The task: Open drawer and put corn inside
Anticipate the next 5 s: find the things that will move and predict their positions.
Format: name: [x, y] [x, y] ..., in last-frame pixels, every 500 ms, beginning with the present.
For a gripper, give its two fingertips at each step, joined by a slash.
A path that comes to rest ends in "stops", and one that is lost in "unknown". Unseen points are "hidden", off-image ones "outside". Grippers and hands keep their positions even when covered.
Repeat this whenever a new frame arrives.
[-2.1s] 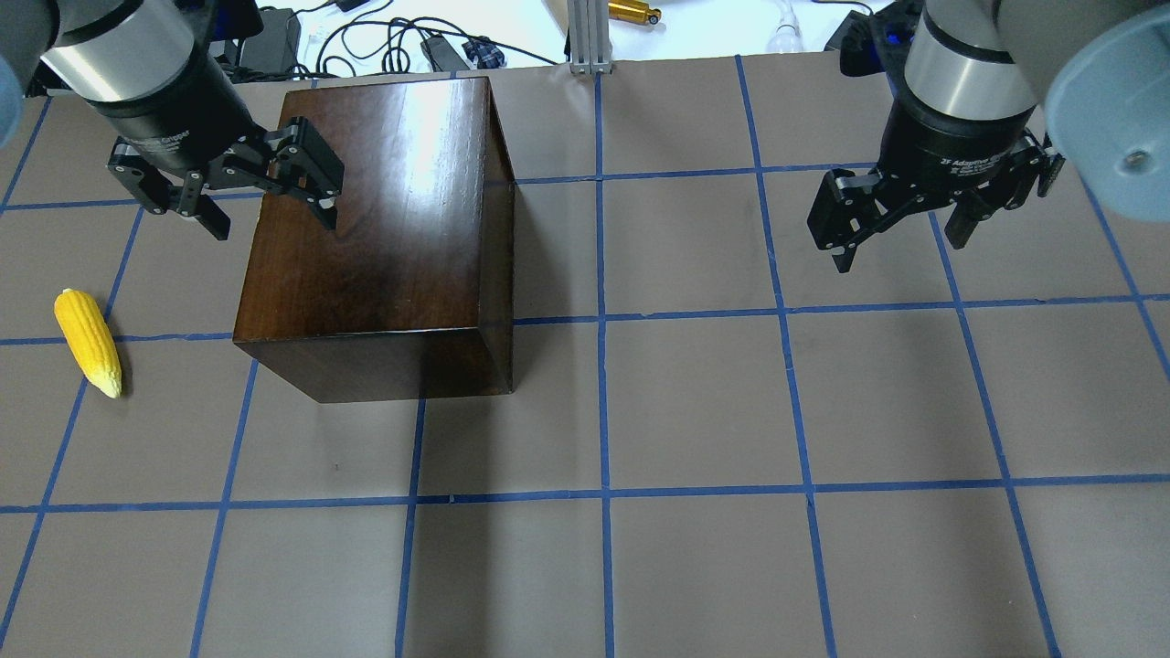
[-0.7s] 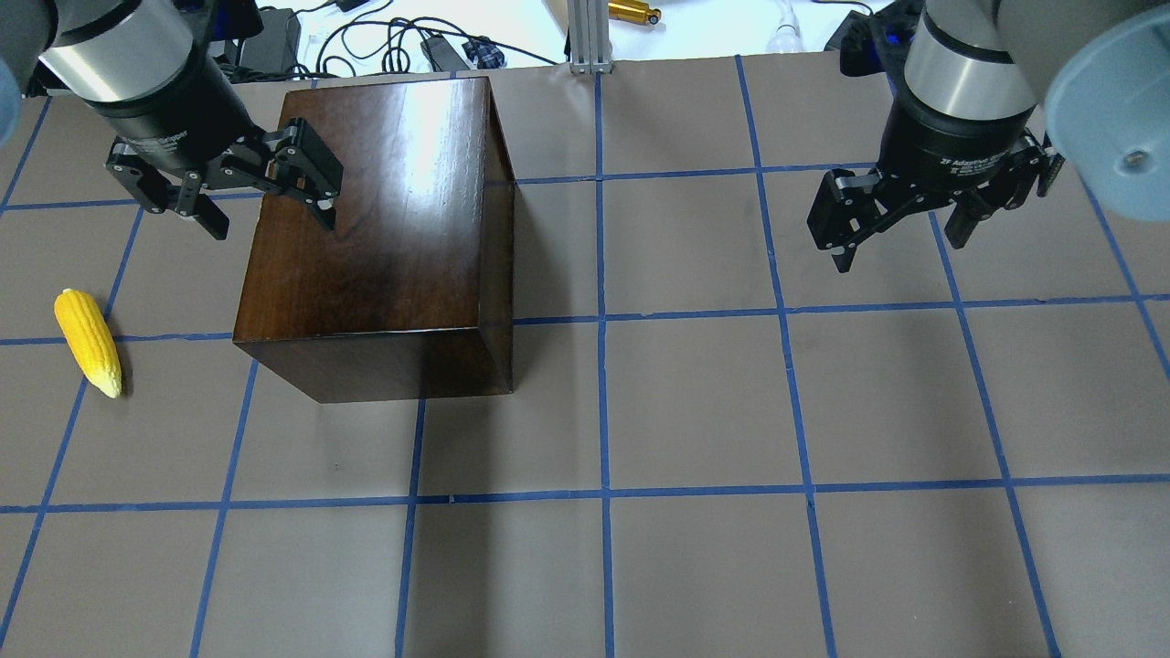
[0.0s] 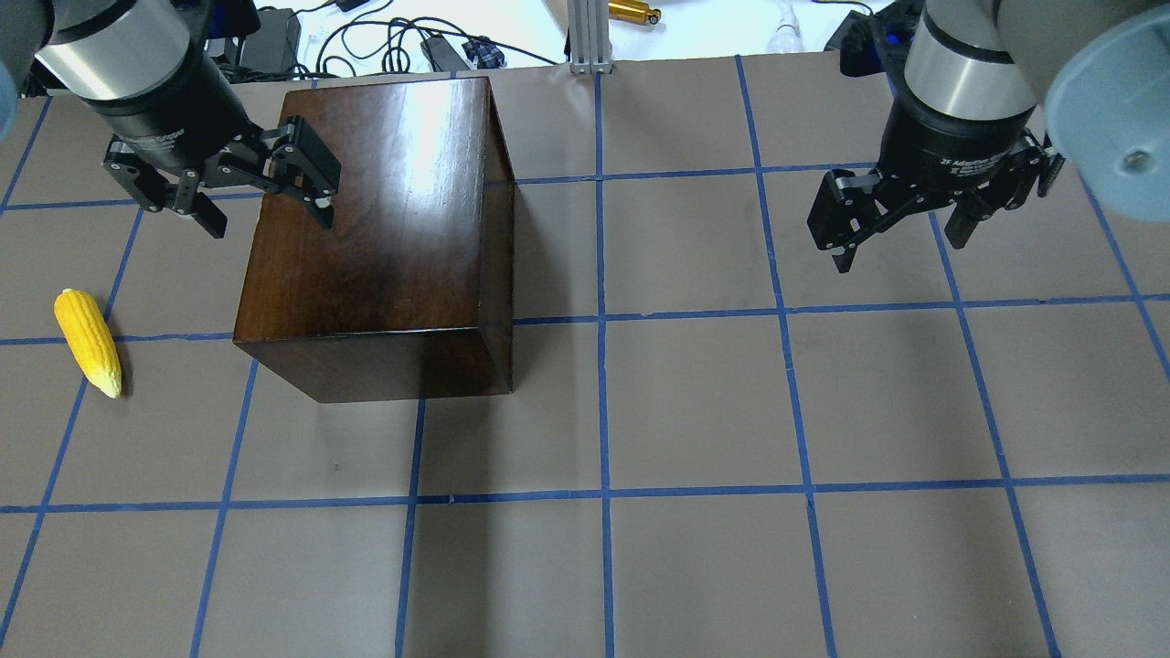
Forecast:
robot's left gripper: [227, 227]/[325, 217] [145, 211]/[245, 199] [22, 223]/[116, 207] [27, 242]/[110, 227] [80, 259]/[151, 243] [111, 264]/[177, 249] [165, 248]/[219, 226] [201, 236]/[245, 217] [222, 250]/[263, 231] [229, 256]/[271, 237] [231, 258]/[272, 240]

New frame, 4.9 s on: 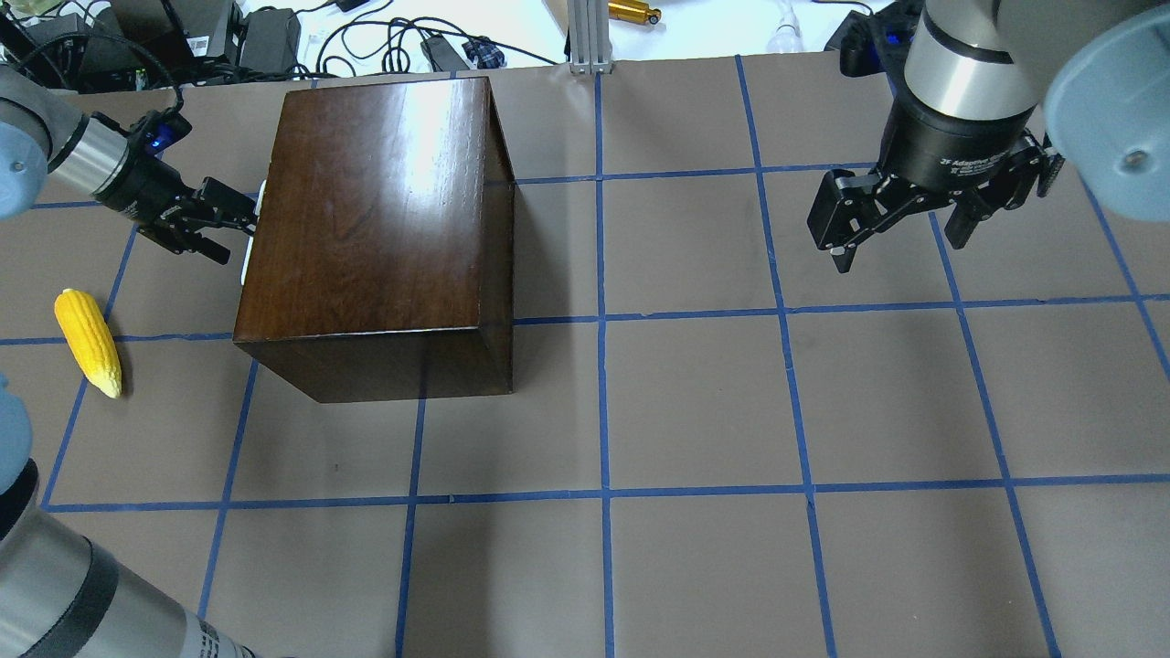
wooden drawer with pale interior: [364, 238] [360, 238] [355, 238] [341, 238] [314, 241] [294, 243] [285, 243] [269, 245] stops
robot's left gripper: [231, 258]/[273, 240] [229, 259]/[269, 240] [223, 259]/[264, 240] [212, 265]/[254, 248] [183, 275]/[226, 257] [162, 282]/[206, 263] [151, 285]/[196, 266] [134, 290]/[179, 269] [129, 290]/[174, 270] [122, 290]/[169, 270] [105, 275]/[154, 256]

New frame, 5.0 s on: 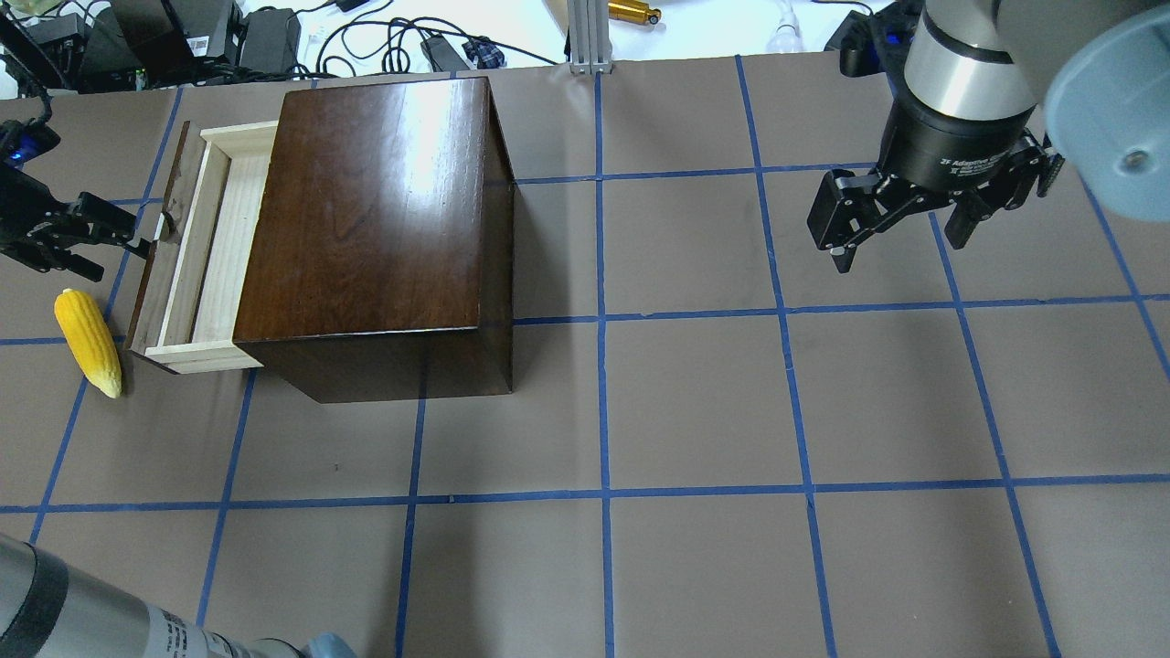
yellow corn cob: [88, 342] [88, 342] [88, 342] [88, 342] [88, 342] [88, 342] [87, 343] [85, 347] [69, 346] [49, 329] [26, 303]
robot's left gripper: [104, 275]/[153, 255] [57, 267]/[116, 251] outside/[63, 265] outside/[61, 290] [28, 317]/[88, 310] [52, 328]/[109, 322] [68, 337]/[123, 330] [77, 339]/[122, 334] [94, 341]/[102, 341] [96, 341]/[98, 341] [75, 326]/[75, 326]

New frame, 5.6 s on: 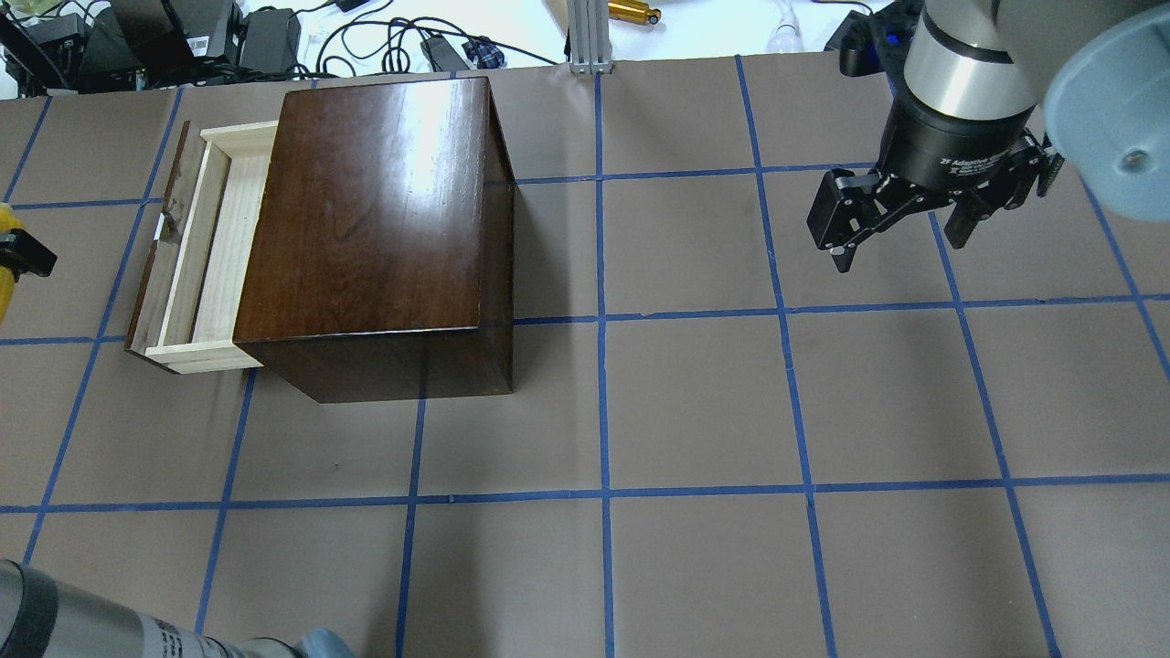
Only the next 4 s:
yellow corn cob: [0, 274] [59, 241] [171, 216] [191, 217] [203, 230] [221, 237] [241, 242] stops
robot's left gripper: [33, 286]/[33, 286] [98, 239]/[98, 239] [208, 216]/[208, 216] [226, 218]/[226, 218] [206, 216]/[240, 214] [180, 211]/[250, 207] [162, 199]/[237, 196] [131, 202]/[220, 198] [214, 204]/[307, 196]

